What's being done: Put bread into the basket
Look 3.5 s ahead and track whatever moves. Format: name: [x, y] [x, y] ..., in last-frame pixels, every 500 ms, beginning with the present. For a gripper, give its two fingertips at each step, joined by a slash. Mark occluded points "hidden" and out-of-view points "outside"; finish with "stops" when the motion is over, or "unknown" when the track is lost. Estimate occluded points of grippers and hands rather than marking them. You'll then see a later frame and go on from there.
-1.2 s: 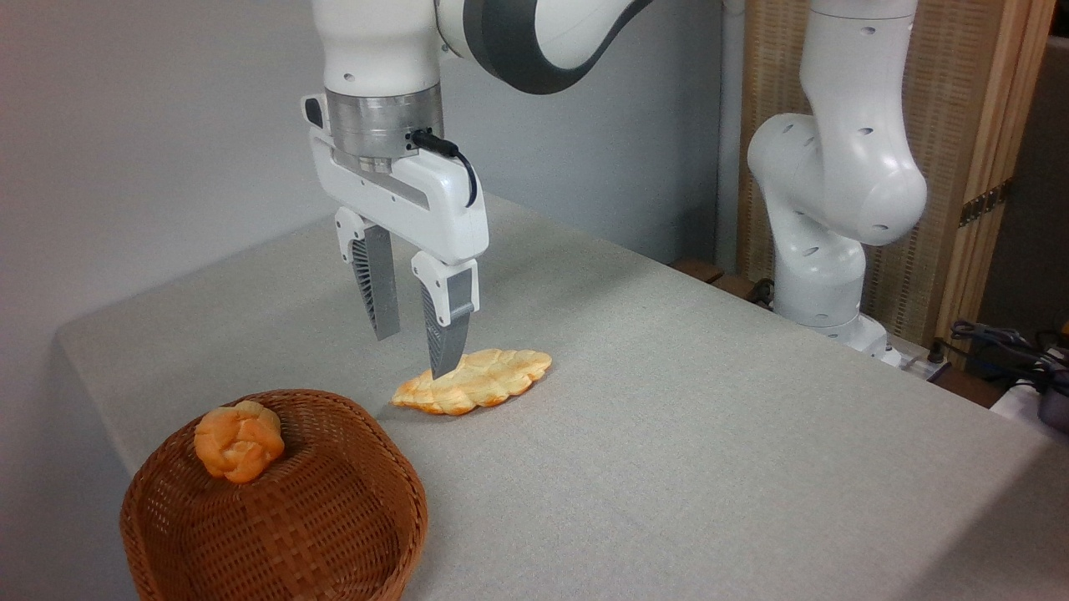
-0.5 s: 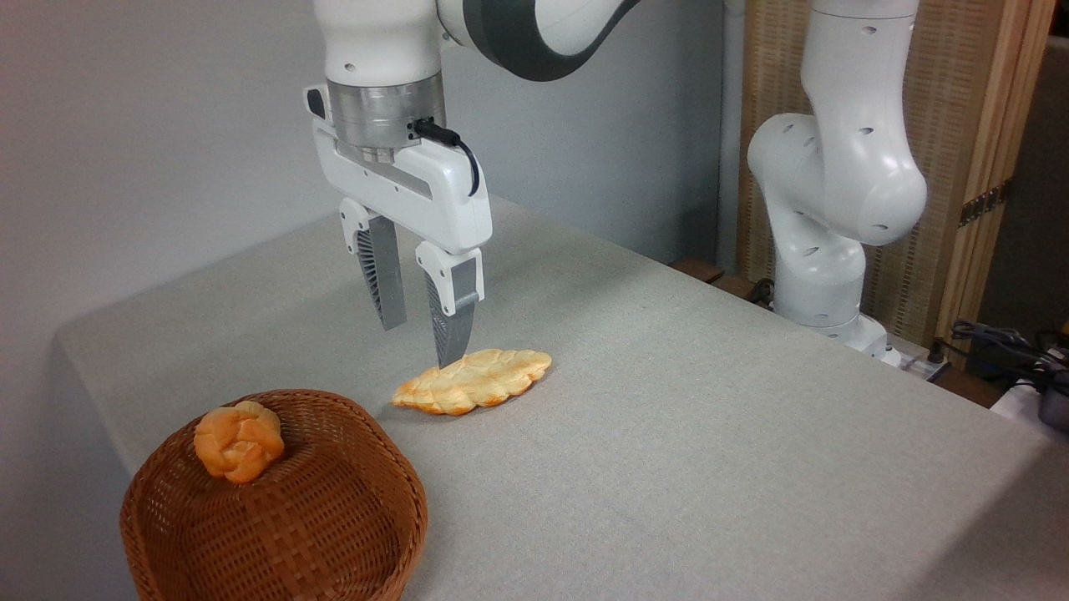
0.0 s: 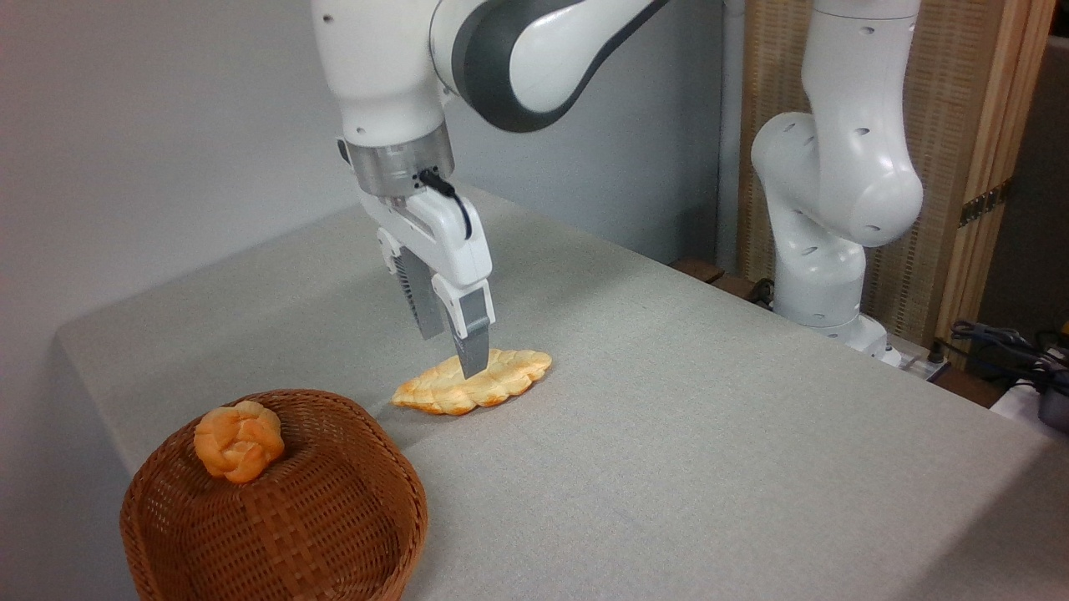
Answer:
long braided bread: [473, 381] [471, 379] [470, 377] [468, 374] [463, 371] [407, 346] [315, 393] [293, 476]
robot gripper: [433, 336]/[474, 374] [453, 363]/[483, 400] [460, 370]/[483, 403] [463, 371]/[481, 401] [459, 362]/[474, 391] [401, 337]/[423, 366] [310, 379]/[334, 421] [280, 383]/[316, 437]

